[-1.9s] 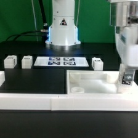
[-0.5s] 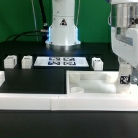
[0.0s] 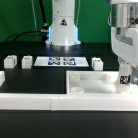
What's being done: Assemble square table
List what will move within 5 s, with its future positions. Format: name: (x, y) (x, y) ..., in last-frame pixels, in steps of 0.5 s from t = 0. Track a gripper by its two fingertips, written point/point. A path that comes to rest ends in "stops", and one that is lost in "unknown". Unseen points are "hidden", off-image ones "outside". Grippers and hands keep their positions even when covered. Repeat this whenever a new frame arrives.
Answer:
gripper: (124, 74)/(133, 82) (127, 52)/outside (123, 54)/outside (90, 61)/(112, 62) (88, 61)/(111, 61) (96, 60)/(117, 58) (95, 59)/(114, 58) (92, 58)/(111, 58) (90, 60)/(109, 61) (91, 61)/(109, 62) (95, 61)/(103, 62)

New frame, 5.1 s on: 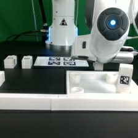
white table leg: (98, 64) (95, 59) (91, 53) (87, 43) (85, 36) (85, 43) (83, 50) (76, 51) (75, 63) (78, 72) (79, 75)
gripper: (95, 61)/(103, 62) (94, 61)/(102, 62) (84, 43)/(93, 43) (84, 43)/(93, 43) (79, 25)/(91, 25) (79, 32)/(91, 32) (76, 33)/(90, 33) (68, 36)/(82, 36) (70, 50)/(82, 51) (73, 60)/(85, 60) (73, 63)/(85, 64)

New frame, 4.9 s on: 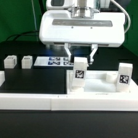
white table leg: (124, 79) (122, 80) (121, 80) (121, 80) (121, 80) (122, 80) (123, 80) (123, 80) (124, 80) stops
white table leg: (79, 75) (77, 76) (77, 77) (77, 77) (77, 77) (76, 77) (76, 77) (76, 77) (77, 77) (79, 77) (81, 77)
gripper: (74, 63)/(86, 63) (71, 64)/(83, 65) (64, 63)/(90, 65) (63, 63)/(91, 65) (66, 63)/(95, 63) (67, 67)/(95, 66) (61, 71)/(89, 71) (69, 70)/(81, 71) (70, 69)/(78, 73) (76, 69)/(78, 73) (81, 69)/(81, 73)

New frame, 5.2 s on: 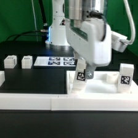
white table leg: (81, 77) (81, 77) (81, 77) (80, 77) (79, 77) (79, 77) (78, 77) (78, 78) (79, 78) (79, 78) (78, 77)
gripper: (80, 68)/(85, 75) (74, 68)/(92, 77) (67, 71)/(94, 76) (75, 72)/(86, 75) (75, 72)/(84, 76) (78, 73)/(79, 77) (79, 72)/(82, 77) (72, 71)/(90, 75) (70, 73)/(96, 75) (75, 74)/(92, 75) (76, 74)/(86, 76)

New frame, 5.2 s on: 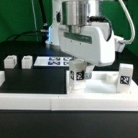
gripper: (79, 74)/(86, 77) (84, 75)/(85, 78) (77, 72)/(90, 78) (71, 72)/(93, 76) (66, 73)/(93, 73) (73, 73)/(85, 74) (74, 73)/(82, 75) (79, 73)/(79, 76) (76, 71)/(79, 76) (66, 70)/(82, 74) (64, 72)/(91, 73)

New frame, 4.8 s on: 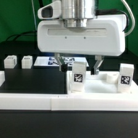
gripper: (66, 71)/(90, 74) (66, 72)/(89, 73) (72, 72)/(82, 74) (78, 72)/(79, 75) (79, 71)/(80, 76) (73, 72)/(88, 77) (66, 73)/(92, 76) (72, 73)/(87, 75) (74, 74)/(83, 76) (78, 74)/(81, 78) (83, 74)/(80, 78)

